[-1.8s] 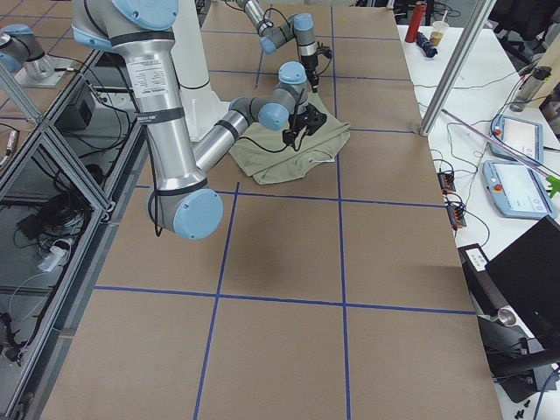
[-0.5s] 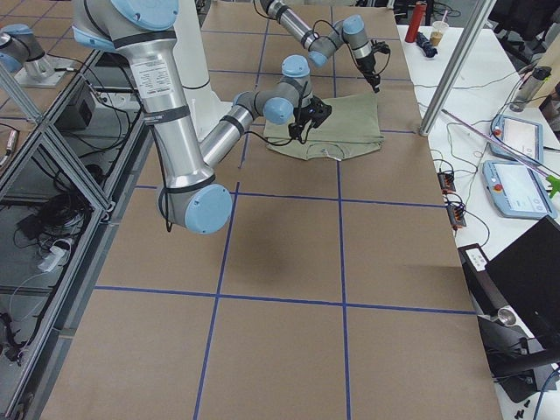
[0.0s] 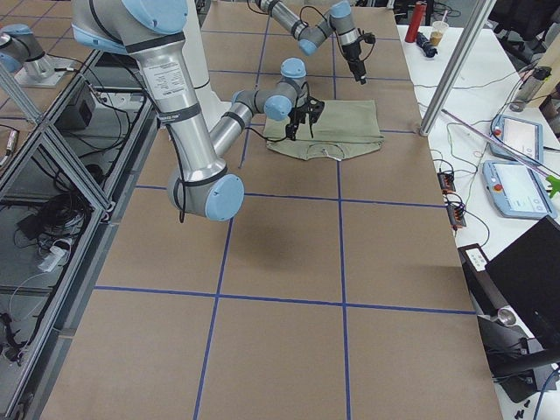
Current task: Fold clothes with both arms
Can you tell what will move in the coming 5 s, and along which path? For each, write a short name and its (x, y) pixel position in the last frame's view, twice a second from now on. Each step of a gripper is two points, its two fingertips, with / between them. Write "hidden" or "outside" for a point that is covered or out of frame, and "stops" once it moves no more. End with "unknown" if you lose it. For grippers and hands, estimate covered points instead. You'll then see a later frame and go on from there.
robot's right gripper: (297, 125)/(291, 141) (281, 121)/(281, 134) (278, 124)/(281, 135) (272, 127)/(276, 137) (269, 130)/(274, 139) (268, 133)/(273, 142) (265, 146)/(271, 154) (262, 147)/(269, 155) (285, 135)/(291, 145) (295, 133)/(297, 142) (295, 136)/(295, 141)

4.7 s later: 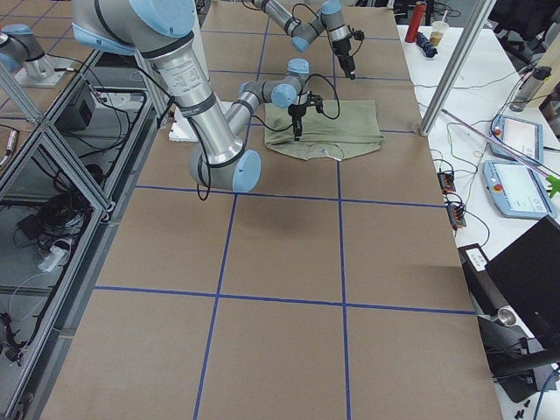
robot's left gripper: (348, 79)/(353, 81) (348, 79)/(353, 81) (348, 79)/(353, 80) (348, 79)/(353, 80) (348, 79)/(353, 81) (348, 79)/(353, 80) (348, 79)/(353, 80) (348, 78)/(353, 80) (348, 78)/(353, 80) (347, 78)/(352, 79) (314, 86)/(320, 86)
robot's right gripper: (295, 134)/(297, 141) (294, 139)/(295, 140) (293, 140)/(293, 140) (288, 144)/(288, 144) (287, 138)/(287, 147) (285, 129)/(276, 142) (281, 134)/(269, 145) (279, 138)/(267, 148) (274, 142)/(266, 149) (269, 143)/(268, 143) (268, 141)/(267, 142)

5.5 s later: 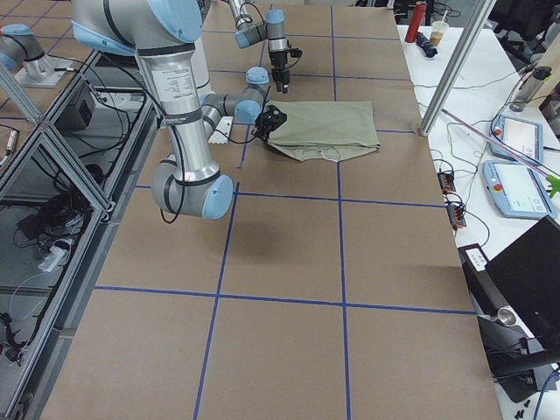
robot's left gripper: (276, 93)/(282, 95) (262, 98)/(266, 102) (263, 101)/(266, 105) (265, 103)/(265, 103) (262, 96)/(262, 96) (256, 80)/(256, 80) (294, 84)/(295, 84) (325, 89)/(325, 90) (343, 94)/(343, 94) (353, 89)/(358, 93) (361, 62)/(362, 69)
robot's right gripper: (267, 140)/(266, 141) (266, 140)/(265, 141) (267, 140)/(266, 141) (267, 140)/(265, 140) (259, 134)/(257, 135) (257, 117)/(256, 118) (294, 118)/(293, 119) (327, 127)/(326, 128) (344, 139)/(343, 140) (370, 145)/(365, 156) (388, 163)/(385, 182)

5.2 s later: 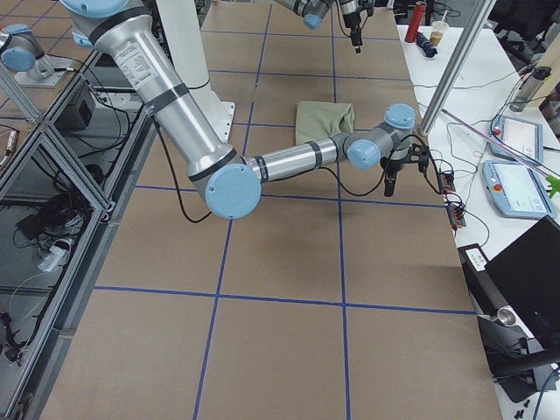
robot's left gripper: (360, 45)/(358, 52) (357, 11)/(350, 19) outside/(341, 5) outside/(334, 1) outside outside outside stops
robot's right gripper: (389, 177)/(388, 198) (373, 221)/(374, 246) (342, 235)/(345, 262) (327, 237)/(330, 263) (313, 241)/(314, 268) (315, 238)/(316, 265) (315, 240)/(316, 267) (315, 244)/(316, 271) (316, 252)/(317, 280) (320, 260)/(322, 288) (321, 259)/(324, 287)

